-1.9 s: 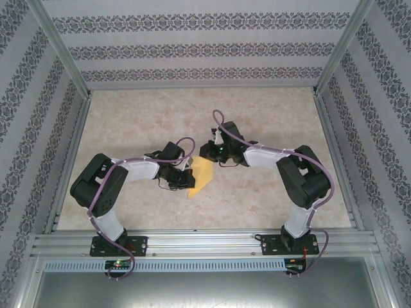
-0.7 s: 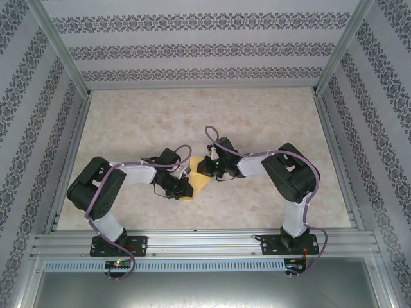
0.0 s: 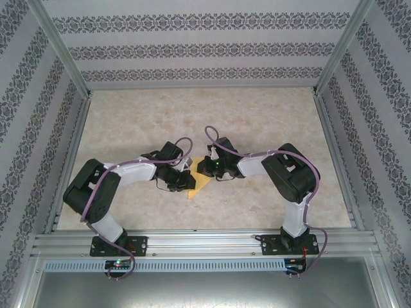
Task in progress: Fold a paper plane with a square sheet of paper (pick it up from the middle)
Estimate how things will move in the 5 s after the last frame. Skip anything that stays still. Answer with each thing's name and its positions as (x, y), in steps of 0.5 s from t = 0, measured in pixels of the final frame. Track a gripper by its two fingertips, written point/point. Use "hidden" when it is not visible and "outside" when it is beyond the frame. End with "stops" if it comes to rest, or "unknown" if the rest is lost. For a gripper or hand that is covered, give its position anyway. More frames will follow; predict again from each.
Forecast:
robot's left gripper: (193, 189)/(196, 189) (193, 197)/(196, 196) (192, 204)/(193, 204) (184, 177)/(186, 176) (189, 172)/(195, 171) (188, 175)/(194, 174) (189, 175)/(194, 174) (189, 175)/(194, 175) stops
robot's right gripper: (198, 171)/(198, 171) (197, 171)/(197, 171) (197, 171)/(197, 171) (197, 170)/(199, 171) (210, 169)/(216, 171) (211, 176)/(216, 179) (208, 175)/(214, 178) (206, 174)/(211, 177) (200, 170)/(206, 174) (196, 169)/(201, 172) (195, 168)/(200, 171)

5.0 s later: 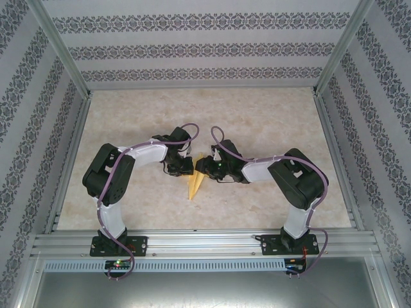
yellow paper sheet: (196, 174) (196, 174) (196, 174) (196, 174) (195, 174) (198, 172) (230, 165) (228, 174) (212, 178) (207, 178) (207, 178)
robot's left gripper: (188, 175)/(191, 175) (188, 175)/(191, 175) (188, 175)/(191, 175) (188, 175)/(191, 175) (186, 176)/(189, 175) (184, 175)/(187, 174) (172, 164)/(176, 164) (149, 164)/(153, 163) (147, 165)/(151, 164) (159, 166)/(165, 164) (170, 169)/(175, 168)
robot's right gripper: (195, 168)/(200, 171) (196, 167)/(200, 170) (196, 166)/(200, 168) (195, 168)/(198, 170) (195, 170)/(198, 172) (198, 171)/(198, 171) (229, 150)/(229, 150) (233, 165)/(233, 165) (197, 177)/(210, 173) (216, 166)/(224, 167) (208, 174)/(211, 175)

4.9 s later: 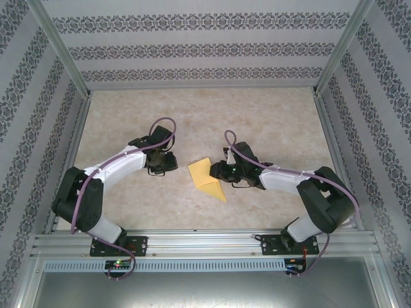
yellow paper sheet: (207, 178) (206, 178) (207, 179) (208, 180) (208, 180) (209, 179) (210, 176) (211, 175) (212, 175) (213, 171) (213, 170)
robot's left gripper: (168, 169)/(174, 167) (174, 170)/(179, 168) (174, 170)/(181, 169) (179, 170)/(186, 169) (181, 171)/(187, 170) (183, 172)/(190, 171) (186, 173)/(195, 171) (195, 174)/(204, 171) (203, 170)/(207, 168) (205, 164)/(205, 164) (205, 164)/(205, 164)
robot's right gripper: (210, 173)/(213, 174) (209, 173)/(212, 174) (207, 179)/(210, 180) (213, 179)/(218, 181) (212, 180)/(216, 181) (215, 182)/(218, 183) (215, 179)/(219, 181) (216, 178)/(219, 180) (215, 177)/(218, 180) (213, 175)/(222, 175) (210, 186)/(218, 180)

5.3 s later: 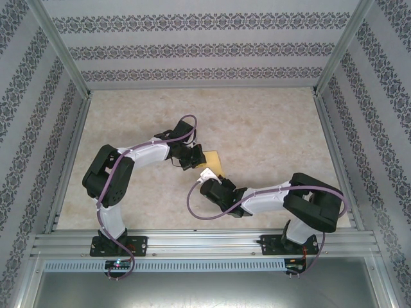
yellow paper sheet: (214, 170) (213, 171) (206, 169) (202, 168) (200, 168) (198, 169) (196, 171) (195, 172) stops
robot's left gripper: (205, 164)/(205, 164) (204, 164)/(204, 164) (188, 160)/(195, 157) (180, 162)/(188, 158) (193, 166)/(201, 162) (188, 166)/(203, 157) (189, 170)/(196, 165) (192, 168)/(192, 168) (192, 168)/(192, 167) (192, 168)/(193, 168) (177, 168)/(190, 161)
robot's right gripper: (213, 182)/(217, 179) (215, 180)/(216, 180) (210, 183)/(210, 183) (204, 180)/(204, 180) (201, 178)/(202, 178) (201, 181)/(202, 181) (200, 182)/(201, 182) (200, 189)/(205, 185) (204, 189)/(206, 185) (202, 186)/(203, 185) (201, 187)/(201, 187)

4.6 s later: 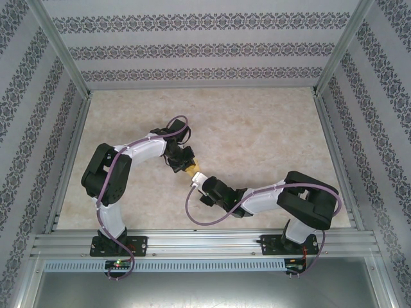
robot's left gripper: (192, 168)/(193, 168) (172, 162)/(186, 154) (172, 170)/(181, 165) (188, 168)/(196, 163) (194, 165)/(202, 160) (191, 168)/(199, 164) stops
robot's right gripper: (202, 186)/(202, 185) (200, 187)/(200, 187) (199, 184)/(199, 184) (195, 181)/(195, 181) (194, 181)/(194, 181) (193, 180)/(194, 181) (196, 182)/(197, 183) (201, 186)/(202, 186) (203, 187)/(204, 188) (196, 178)/(196, 178) (196, 185)/(196, 185)

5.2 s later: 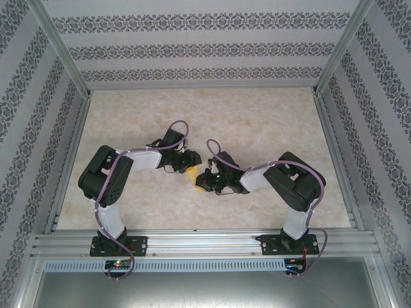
robot's left gripper: (193, 168)/(201, 164) (194, 170)/(200, 166) (194, 170)/(200, 166) (194, 170)/(201, 166) (194, 170)/(201, 166) (194, 170)/(201, 166) (194, 163)/(203, 159) (193, 168)/(201, 164) (192, 168)/(200, 165) (183, 159)/(190, 156) (177, 148)/(184, 144)
robot's right gripper: (195, 185)/(195, 185) (195, 192)/(195, 192) (200, 198)/(200, 198) (194, 185)/(194, 185) (201, 188)/(201, 188) (192, 183)/(192, 183) (196, 187)/(196, 187) (197, 188)/(197, 188) stops

